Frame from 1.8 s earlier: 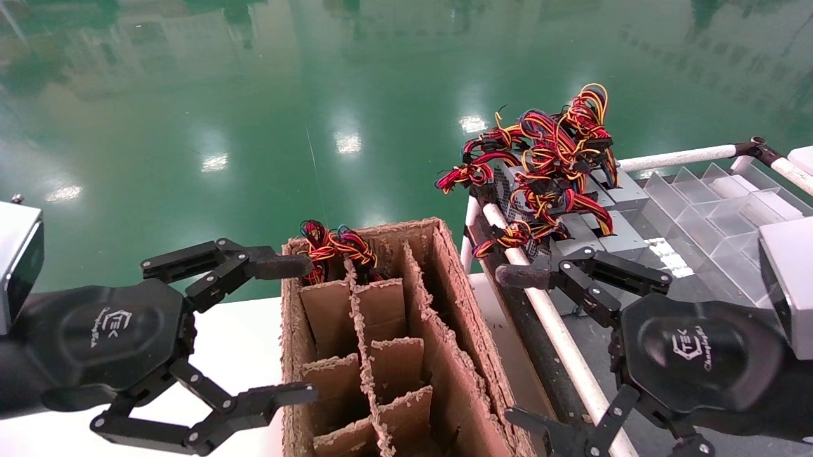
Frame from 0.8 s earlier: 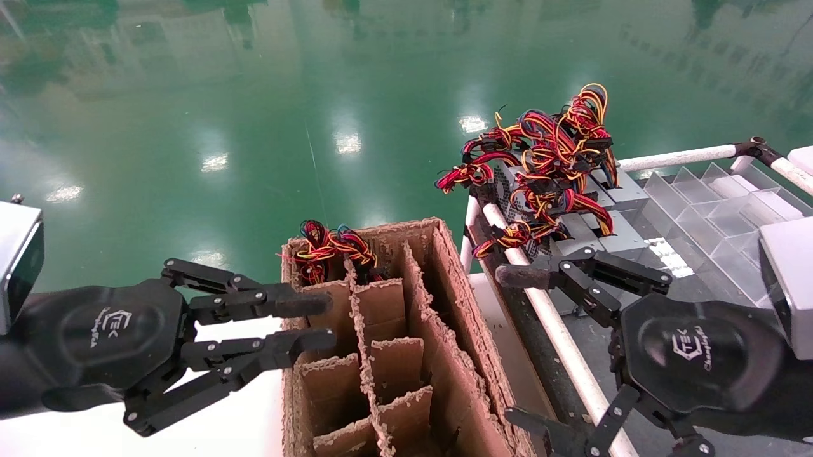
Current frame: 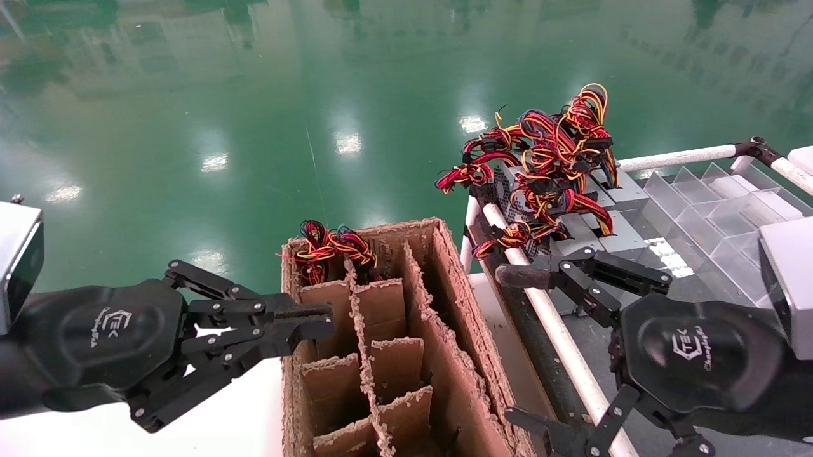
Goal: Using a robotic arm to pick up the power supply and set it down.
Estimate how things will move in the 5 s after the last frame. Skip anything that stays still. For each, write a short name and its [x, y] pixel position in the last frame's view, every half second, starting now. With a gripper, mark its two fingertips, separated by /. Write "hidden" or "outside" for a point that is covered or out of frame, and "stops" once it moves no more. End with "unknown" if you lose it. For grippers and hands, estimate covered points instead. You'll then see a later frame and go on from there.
robot's left gripper: [334, 324]/[334, 316] [333, 335]/[333, 306] [325, 364]/[325, 282] [311, 390]/[312, 265] [305, 398]/[308, 261] stops
robot's right gripper: [490, 415]/[497, 300] [463, 343]/[480, 259] [429, 261]/[456, 204] [413, 239]/[444, 197] [357, 223]/[391, 190] [343, 249]/[377, 215] [333, 269]/[365, 232] [326, 264]/[354, 233] [334, 255]/[349, 238] [345, 244]/[349, 240] [348, 231]/[349, 229]

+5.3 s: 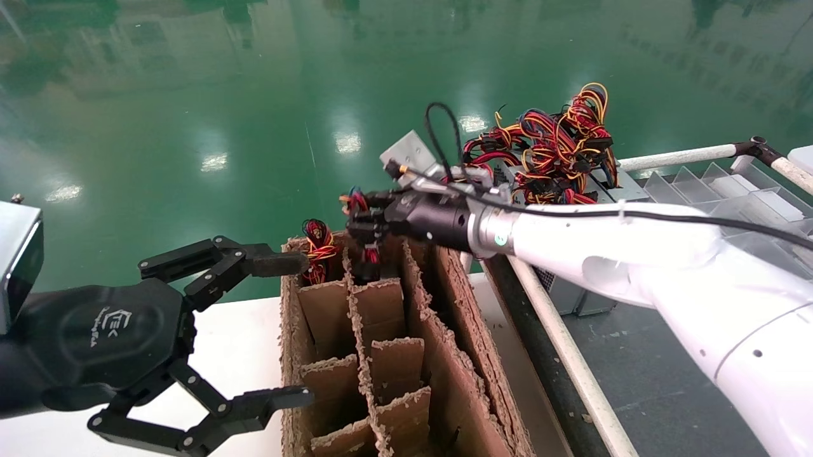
gray power supply with colored cables: [372, 282] [393, 197] [413, 113] [481, 43] [739, 32] [715, 136] [690, 241] [656, 228] [643, 225] [648, 228] [645, 235]
robot's right gripper: [350, 209]/[351, 207] [353, 149]/[355, 147] [360, 40]/[363, 39] outside outside outside [757, 98]/[759, 98] [681, 117]/[683, 117] [644, 118]/[647, 117] [644, 126]/[652, 125] [646, 114]/[673, 110]

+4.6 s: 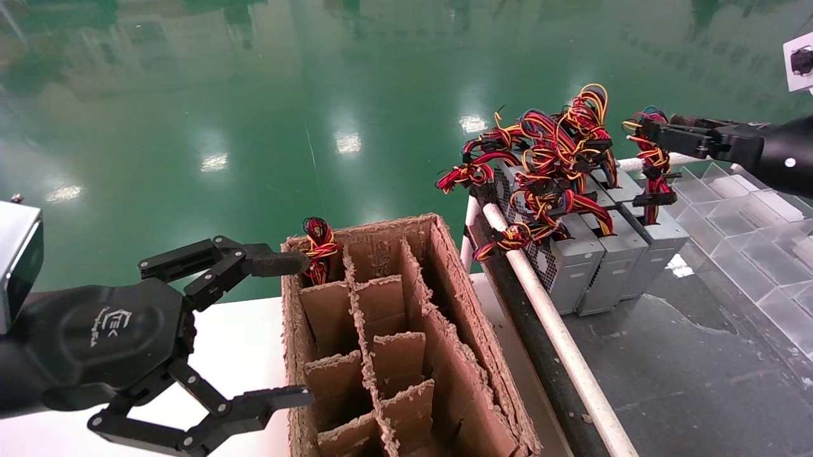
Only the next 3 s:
gray power supply with colored cables: [649, 228] [644, 236] [640, 242] stops
robot's right gripper: [643, 127]/[655, 125] [653, 102]/[684, 99] [628, 98]/[670, 93] [556, 159]/[593, 138] [509, 232]/[538, 188] [488, 345]/[504, 258] [493, 437]/[497, 314]

